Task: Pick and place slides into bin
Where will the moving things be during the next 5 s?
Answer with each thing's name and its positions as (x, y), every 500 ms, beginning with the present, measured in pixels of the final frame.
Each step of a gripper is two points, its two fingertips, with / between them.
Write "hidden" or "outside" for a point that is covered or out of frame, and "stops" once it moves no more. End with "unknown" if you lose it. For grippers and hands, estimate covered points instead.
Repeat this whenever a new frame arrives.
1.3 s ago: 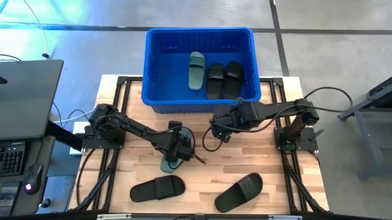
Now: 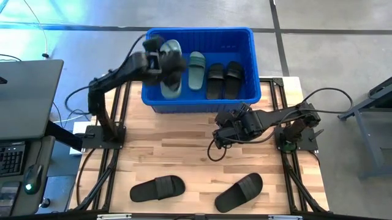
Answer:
robot's left gripper: (166, 55)/(166, 55) (169, 44)/(169, 44) (173, 55)/(173, 55) (173, 58)/(174, 60) (173, 62)/(175, 69) (178, 61)/(179, 70) (180, 70)/(179, 79) (186, 104)/(184, 114) (167, 143)/(167, 156) (145, 176)/(150, 185) (150, 189)/(154, 197)
robot's right gripper: (223, 123)/(227, 117) (222, 115)/(227, 109) (220, 109)/(225, 103) (219, 109)/(224, 103) (219, 110)/(224, 104) (219, 111)/(224, 105) (222, 125)/(228, 119) (227, 139)/(233, 134) (230, 150)/(235, 144) (231, 157)/(236, 151) (228, 158)/(233, 152)

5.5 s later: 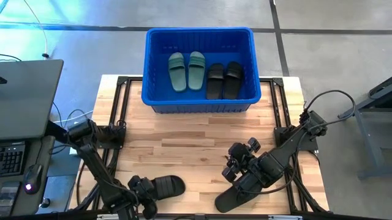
black slide sandal: (157, 189) (158, 188) (165, 178) (173, 167) (180, 143) (187, 114) (192, 77) (192, 59) (185, 71) (184, 82) (188, 86)
robot's left gripper: (153, 192)/(158, 199) (158, 193)/(162, 200) (168, 183)/(173, 190) (183, 172)/(184, 172) (194, 163)/(194, 163) (201, 113)/(201, 113) (210, 74)/(210, 74) (199, 65)/(199, 65) (193, 81)/(193, 81) (190, 89)/(190, 89) (195, 94)/(195, 95)
robot's right gripper: (226, 157)/(231, 151) (225, 158)/(230, 152) (225, 160)/(230, 154) (225, 161)/(230, 155) (228, 162)/(233, 155) (236, 169)/(241, 162) (237, 166)/(242, 160) (232, 151)/(238, 145) (229, 139)/(235, 134) (230, 142)/(236, 137) (231, 146)/(237, 140)

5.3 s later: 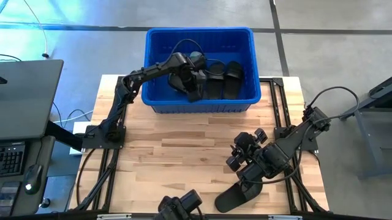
black slide sandal: (187, 87) (192, 97) stops
black slide sandal: (239, 193) (239, 193) (239, 193) (239, 193) (239, 193) (239, 193) (239, 193) (239, 193) (239, 193) (241, 187) (244, 175)
robot's left gripper: (194, 95)/(194, 95) (187, 97)/(188, 101) (190, 83)/(191, 90) (175, 80)/(174, 89) (162, 98)/(162, 109) (155, 120)/(156, 130) (166, 130)/(167, 140) (165, 135)/(166, 145) stops
robot's right gripper: (231, 146)/(237, 140) (230, 142)/(236, 137) (230, 142)/(236, 137) (230, 142)/(235, 136) (231, 146)/(236, 140) (227, 145)/(232, 138) (243, 166)/(248, 160) (241, 187)/(246, 182) (236, 202)/(240, 196) (234, 200)/(239, 195) (238, 171)/(244, 167)

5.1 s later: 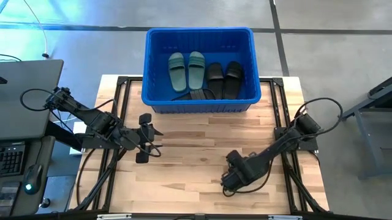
black slide sandal: (244, 172) (246, 171) (246, 173) (242, 174) (230, 171) (217, 167) (214, 143) (219, 106) (219, 93) stops
robot's right gripper: (236, 171)/(242, 166) (247, 170)/(252, 166) (244, 168)/(250, 164) (250, 166)/(256, 162) (251, 166)/(253, 165) (234, 163)/(234, 163) (206, 111)/(206, 111) (224, 70)/(224, 70) (230, 86)/(231, 86) (218, 86)/(224, 84) (213, 75)/(219, 73)

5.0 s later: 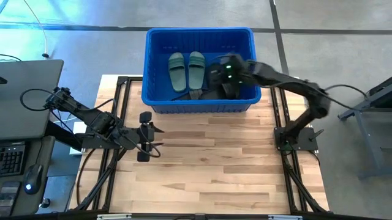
robot's left gripper: (165, 133)/(164, 143) (162, 135)/(162, 144) (145, 127)/(143, 137) (133, 115)/(131, 125) (147, 126)/(145, 135) (138, 115)/(136, 125) (142, 122)/(140, 131) (145, 123)/(143, 132) (147, 127)/(145, 137) (149, 130)/(147, 140) (149, 129)/(148, 138)
robot's right gripper: (213, 75)/(219, 73) (225, 87)/(230, 85) (237, 113)/(241, 107) (250, 107)/(251, 101) (244, 124)/(243, 118) (252, 124)/(249, 118) stops

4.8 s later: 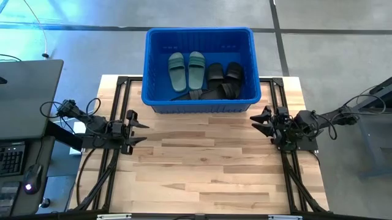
robot's right gripper: (252, 124)/(250, 118) (254, 127)/(251, 121) (257, 127)/(254, 121) (254, 127)/(252, 121) (255, 128)/(252, 122) (255, 131)/(252, 124) (255, 132)/(252, 126) (257, 135)/(253, 128) (250, 136)/(247, 130) (247, 138)/(245, 132) (246, 137)/(245, 132)

